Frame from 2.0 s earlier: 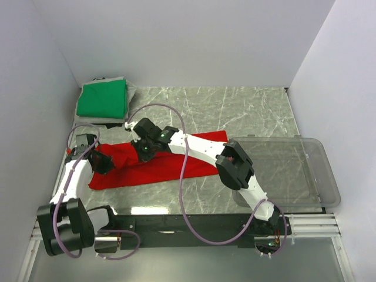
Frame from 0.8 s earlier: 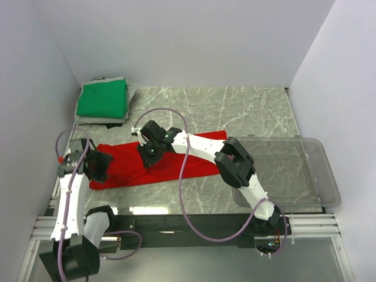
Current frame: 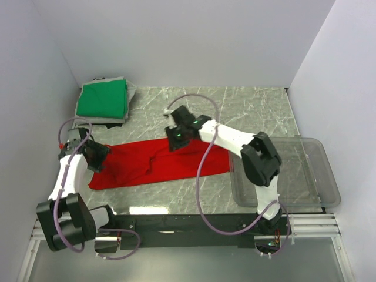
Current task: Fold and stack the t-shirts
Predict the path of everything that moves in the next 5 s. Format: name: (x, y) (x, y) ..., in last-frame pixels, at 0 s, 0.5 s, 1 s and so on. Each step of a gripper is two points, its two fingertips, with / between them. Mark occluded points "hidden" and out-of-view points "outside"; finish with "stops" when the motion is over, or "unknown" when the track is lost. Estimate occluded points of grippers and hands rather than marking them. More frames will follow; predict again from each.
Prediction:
robot's left gripper: (105, 165)/(111, 154) (104, 156)/(108, 147) (98, 146)/(100, 141) (99, 147)/(101, 143) (101, 146)/(101, 146) (95, 149)/(95, 149) (91, 151)/(94, 146) (85, 139)/(91, 126) (125, 151)/(133, 139) (129, 159)/(137, 146) (122, 157)/(130, 144)
robot's right gripper: (170, 151)/(173, 149) (183, 145)/(186, 144) (189, 142)/(193, 141) (191, 145)/(195, 144) (193, 148)/(197, 148) (195, 149)/(198, 148) (194, 148)/(198, 148) (191, 143)/(194, 143) (196, 145)/(199, 145) (196, 147)/(200, 147) (191, 158)/(195, 158)

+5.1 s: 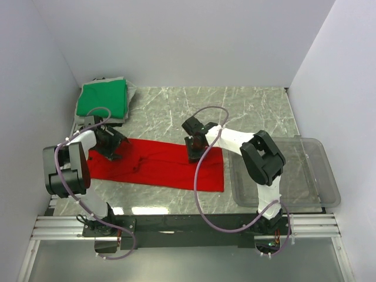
red t-shirt: (154, 163) (160, 172) (171, 176) (177, 174) (176, 162) (175, 152) (175, 149) stops
robot's left gripper: (121, 156)/(129, 143) (129, 151)/(139, 140) (148, 145)/(160, 137) (166, 138)/(178, 132) (172, 123)/(185, 119) (179, 113)/(191, 110) (178, 100)/(191, 95) (145, 161)/(161, 157) (136, 181)/(151, 176) (139, 197)/(150, 193) (146, 202)/(153, 200)
robot's right gripper: (190, 162)/(194, 162) (188, 185)/(192, 184) (193, 199)/(197, 198) (194, 202)/(198, 202) (179, 199)/(183, 199) (176, 192)/(182, 192) (201, 194)/(207, 193) (199, 199)/(205, 198) (200, 202)/(203, 202) stops

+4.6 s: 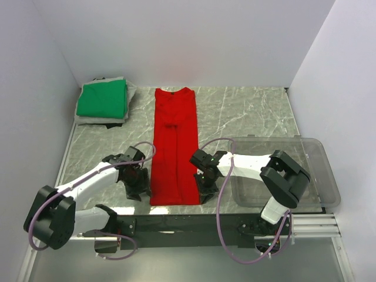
red t-shirt: (175, 149) (175, 149) (175, 149) (175, 149) (175, 148) (175, 142) (175, 134) (175, 128) (175, 125) stops
robot's left gripper: (141, 199)/(152, 196) (146, 202)/(153, 200) (150, 203)/(152, 203) (152, 202)/(152, 202) (151, 199)/(151, 199) (153, 179)/(153, 179) (153, 160)/(153, 160) (154, 137)/(154, 137) (155, 123)/(155, 123) (150, 125)/(158, 120) (147, 141)/(154, 137)
robot's right gripper: (201, 202)/(202, 202) (201, 202)/(202, 202) (201, 202)/(202, 202) (201, 202)/(201, 202) (202, 202)/(202, 202) (199, 187)/(199, 187) (196, 160)/(196, 160) (196, 139)/(196, 139) (198, 125)/(198, 125) (192, 127)/(201, 128) (197, 138)/(205, 138)

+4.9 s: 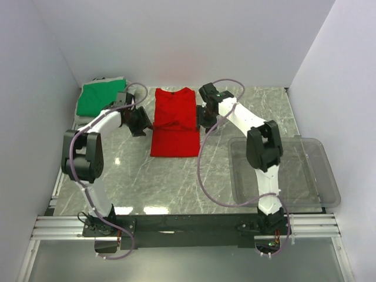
red t-shirt: (175, 124) (175, 124) (175, 124) (176, 130) (178, 144) (180, 159) (181, 162) stops
robot's left gripper: (146, 134)/(154, 129) (148, 155)/(155, 151) (150, 156)/(155, 153) (154, 154)/(154, 154) (151, 173)/(151, 173) (149, 191)/(152, 190) (149, 182)/(158, 178) (163, 184)/(170, 180) (165, 189)/(173, 184) (165, 188)/(173, 185) (162, 187)/(171, 184)
robot's right gripper: (197, 132)/(205, 133) (196, 155)/(203, 156) (195, 154)/(199, 154) (197, 157)/(197, 157) (200, 174)/(200, 174) (205, 196)/(205, 196) (193, 183)/(200, 182) (180, 181)/(186, 180) (175, 176)/(181, 176) (179, 162)/(185, 162) (181, 142)/(187, 142)

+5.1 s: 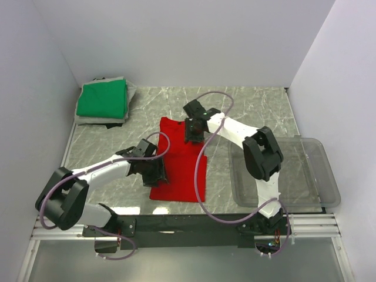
red t-shirt: (180, 162) (180, 162) (180, 162) (180, 162) (180, 162) (180, 162) (180, 162) (180, 162) (180, 162) (180, 164) (180, 169)
robot's left gripper: (159, 186)/(169, 182) (153, 174)/(165, 171) (148, 184)/(158, 181) (145, 192)/(155, 189) (146, 195)/(153, 192) (146, 198)/(152, 195) (149, 198)/(152, 197) (157, 199)/(157, 199) (154, 198)/(154, 198) (152, 195)/(152, 195) (150, 193)/(150, 193)
robot's right gripper: (186, 143)/(192, 143) (204, 166)/(209, 167) (202, 193)/(207, 193) (203, 201)/(207, 201) (202, 202)/(204, 202) (203, 203)/(203, 203) (203, 203)/(203, 203) (203, 202)/(203, 202) (206, 201)/(206, 201) (208, 198)/(208, 198) (211, 196)/(211, 196)

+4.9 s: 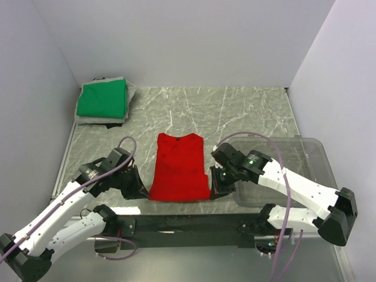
red t-shirt: (180, 170) (181, 165) (180, 161) (179, 156) (179, 152) (179, 151) (179, 151) (179, 152) stops
robot's left gripper: (150, 196)/(150, 196) (153, 171)/(153, 171) (155, 152)/(155, 152) (156, 138)/(156, 138) (158, 133)/(158, 133) (149, 134)/(160, 127) (147, 142)/(158, 136) (149, 150)/(159, 144) (152, 153)/(161, 147) (156, 150)/(163, 145) (173, 151)/(175, 150)
robot's right gripper: (211, 198)/(211, 198) (212, 176)/(212, 176) (208, 154)/(208, 154) (205, 141)/(205, 141) (204, 136)/(204, 136) (199, 133)/(209, 133) (181, 153)/(191, 153) (180, 166)/(189, 166) stops

